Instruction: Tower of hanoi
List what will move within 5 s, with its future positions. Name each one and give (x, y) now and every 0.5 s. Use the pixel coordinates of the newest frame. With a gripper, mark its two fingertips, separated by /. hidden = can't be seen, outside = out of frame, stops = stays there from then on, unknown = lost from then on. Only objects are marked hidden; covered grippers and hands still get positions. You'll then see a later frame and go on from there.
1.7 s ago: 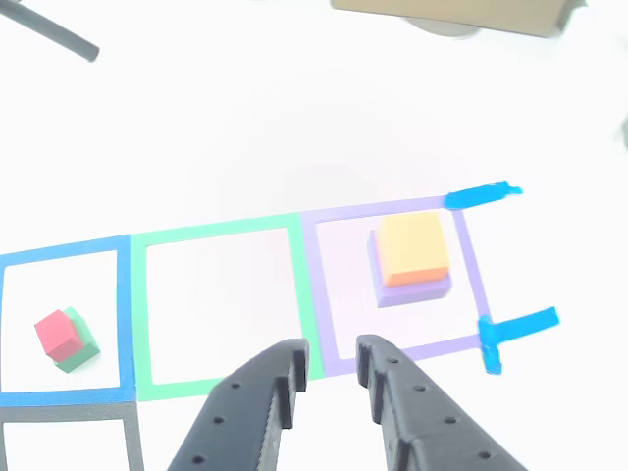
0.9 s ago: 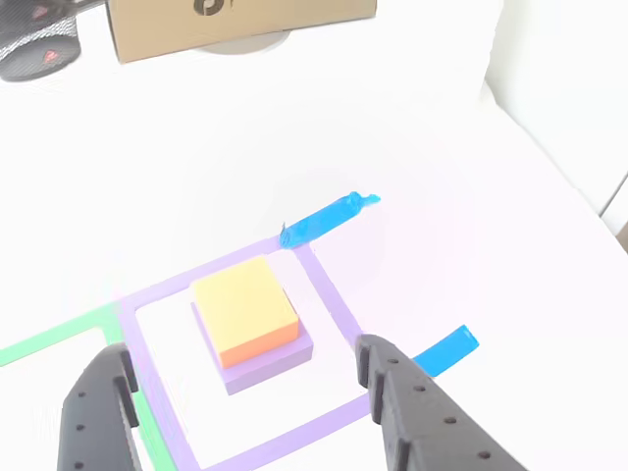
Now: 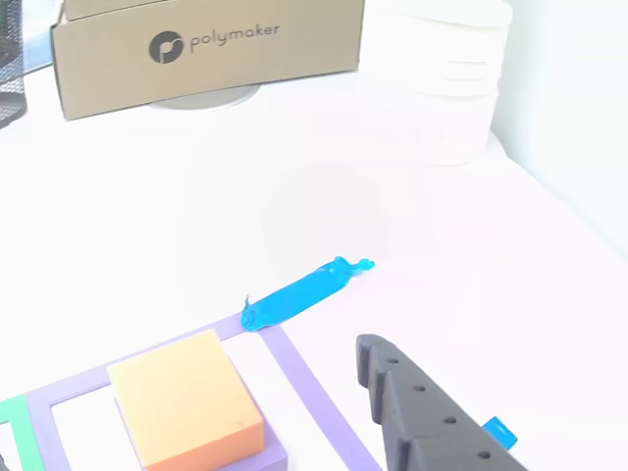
orange block: (186, 407) (207, 398) (227, 388) (242, 381) (248, 378) (264, 362) (270, 356) stops
small red cube: hidden hidden hidden hidden hidden hidden hidden hidden hidden (90, 297) (18, 350)
green block: hidden hidden hidden hidden hidden hidden hidden hidden hidden (101, 300) (35, 354)
gray robot gripper: (0, 394)/(366, 339) (18, 382)/(366, 339) (35, 370)/(366, 339) (64, 359)/(366, 339) (109, 350)/(366, 339) (158, 343)/(367, 339) (170, 341)/(368, 339) stops

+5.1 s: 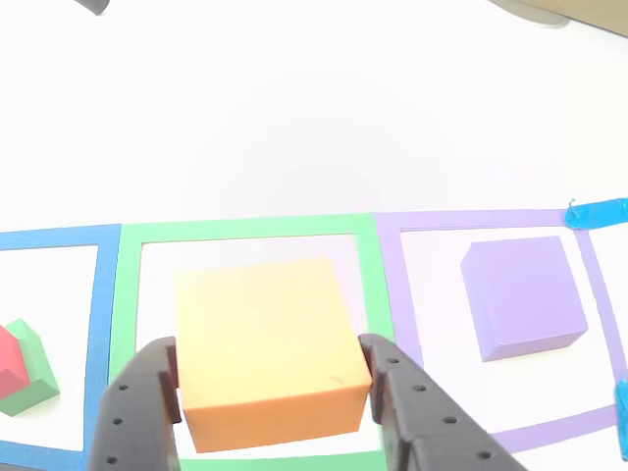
orange block: (271, 356) (271, 356) (271, 356) (265, 368) (266, 422) (312, 426) (358, 353) (404, 297) (443, 260) (486, 310) (515, 391)
small red cube: (0, 363) hidden hidden hidden hidden hidden (104, 338) (218, 261) (260, 209) (247, 248) (227, 326)
green block: (19, 368) (0, 361) hidden hidden hidden (28, 433) (120, 344) (224, 268) (263, 217) (251, 258) (235, 340)
gray robot gripper: (171, 341)/(368, 339) (171, 341)/(368, 339) (171, 341)/(368, 339) (163, 342)/(367, 339) (158, 343)/(366, 339) (222, 342)/(366, 339) (296, 343)/(366, 339) (297, 343)/(366, 339) (288, 342)/(366, 339) (216, 340)/(366, 339) (83, 356)/(366, 339)

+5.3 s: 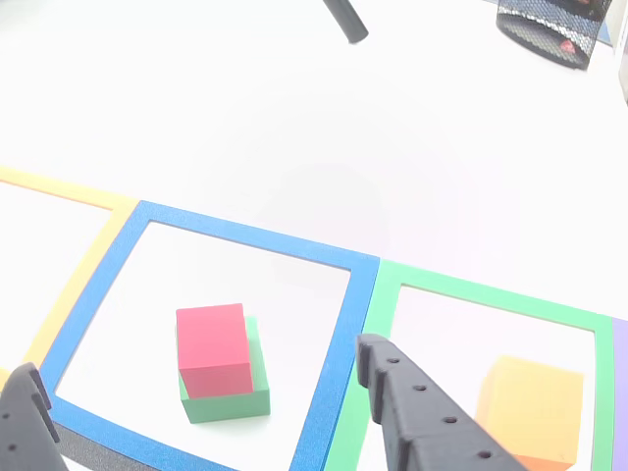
orange block: (530, 418) (560, 435) (591, 453) (624, 465) (626, 466) (626, 460) (626, 464) (608, 469) (452, 386) (293, 294) (161, 303)
small red cube: (214, 351) (213, 364) (213, 376) (256, 380) (286, 377) (297, 368) (304, 357) (309, 350) stops
green block: (223, 370) (223, 386) (224, 402) (261, 405) (287, 403) (295, 396) (300, 401) (289, 422) (181, 368) (97, 311) (0, 366)
gray robot gripper: (28, 368)/(366, 339) (31, 367)/(366, 339) (34, 366)/(366, 339) (66, 357)/(366, 339) (119, 347)/(366, 339) (202, 341)/(366, 339) (244, 340)/(367, 339) (249, 340)/(369, 339) stops

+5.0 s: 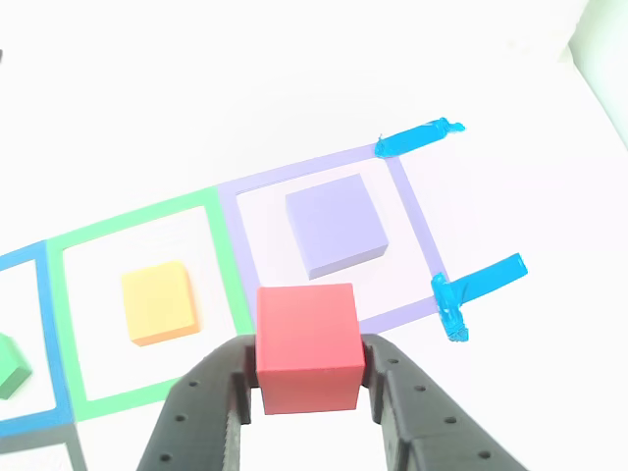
orange block: (161, 303) (56, 466) (21, 469) (0, 469) (0, 469) (0, 469) (18, 469) (193, 323) (352, 206) (427, 217) (504, 326)
small red cube: (309, 350) (309, 350) (309, 350) (309, 350) (309, 355) (301, 353) (299, 398) (409, 286) (511, 206) (600, 243) hidden
green block: (0, 366) hidden hidden hidden hidden hidden hidden hidden (176, 202) (217, 183) (236, 276)
gray robot gripper: (249, 340)/(369, 339) (249, 340)/(369, 339) (249, 340)/(369, 339) (249, 340)/(369, 339) (249, 340)/(368, 339) (202, 339)/(366, 339) (186, 340)/(366, 339) (250, 342)/(366, 339) (299, 343)/(366, 339) (181, 343)/(366, 339) (97, 352)/(366, 339)

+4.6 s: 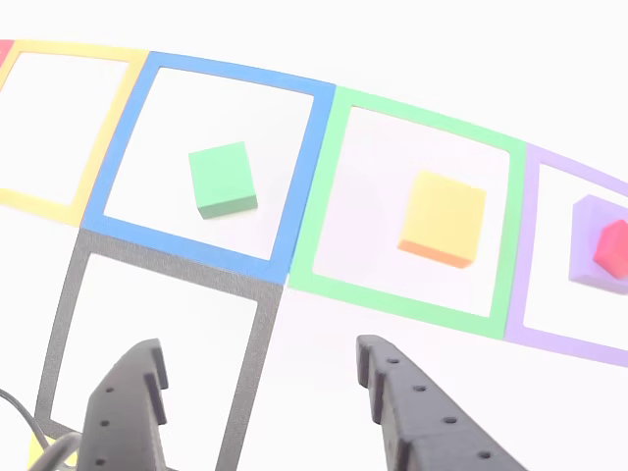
orange block: (442, 219) (520, 353) (531, 403) (589, 434) (626, 430) (626, 437) (626, 448) (626, 460) (626, 469) (505, 403) (332, 277)
small red cube: (618, 249) hidden hidden hidden hidden hidden hidden hidden hidden hidden (518, 260)
green block: (223, 181) (239, 300) (203, 355) (212, 378) (244, 360) (279, 361) (283, 360) (288, 358) stops
gray robot gripper: (152, 343)/(366, 339) (83, 354)/(366, 339) (46, 362)/(366, 339) (46, 362)/(366, 339) (46, 362)/(366, 339) (50, 361)/(366, 339) (103, 354)/(368, 339) (156, 347)/(369, 339) (209, 340)/(371, 339) stops

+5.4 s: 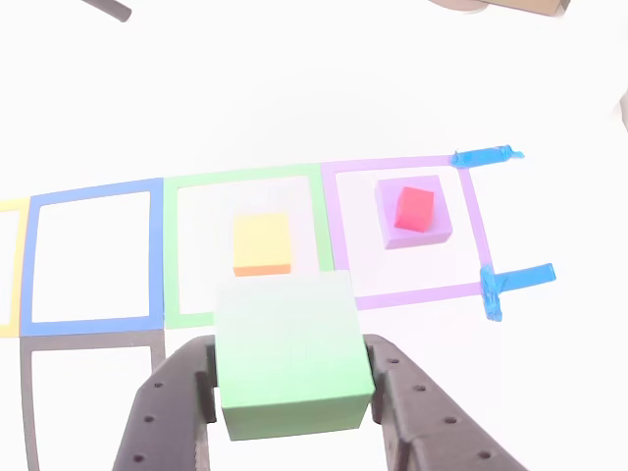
orange block: (262, 245) (201, 326) (223, 389) (255, 389) (274, 393) (282, 390) (287, 377) (289, 367) (289, 365) (291, 416) (246, 367)
small red cube: (414, 209) (433, 254) (525, 307) (587, 307) (620, 311) (626, 308) (626, 297) (626, 288) (626, 286) (616, 340) (511, 301)
green block: (292, 357) (292, 357) (292, 357) (292, 357) (292, 357) (292, 357) (292, 357) (292, 357) (292, 356) (288, 415) (237, 371)
gray robot gripper: (209, 340)/(371, 339) (209, 340)/(371, 339) (209, 340)/(371, 339) (209, 340)/(371, 339) (209, 340)/(371, 339) (209, 340)/(371, 339) (209, 340)/(371, 339) (197, 341)/(370, 339) (168, 343)/(369, 339) (157, 343)/(367, 339) (243, 343)/(366, 339)

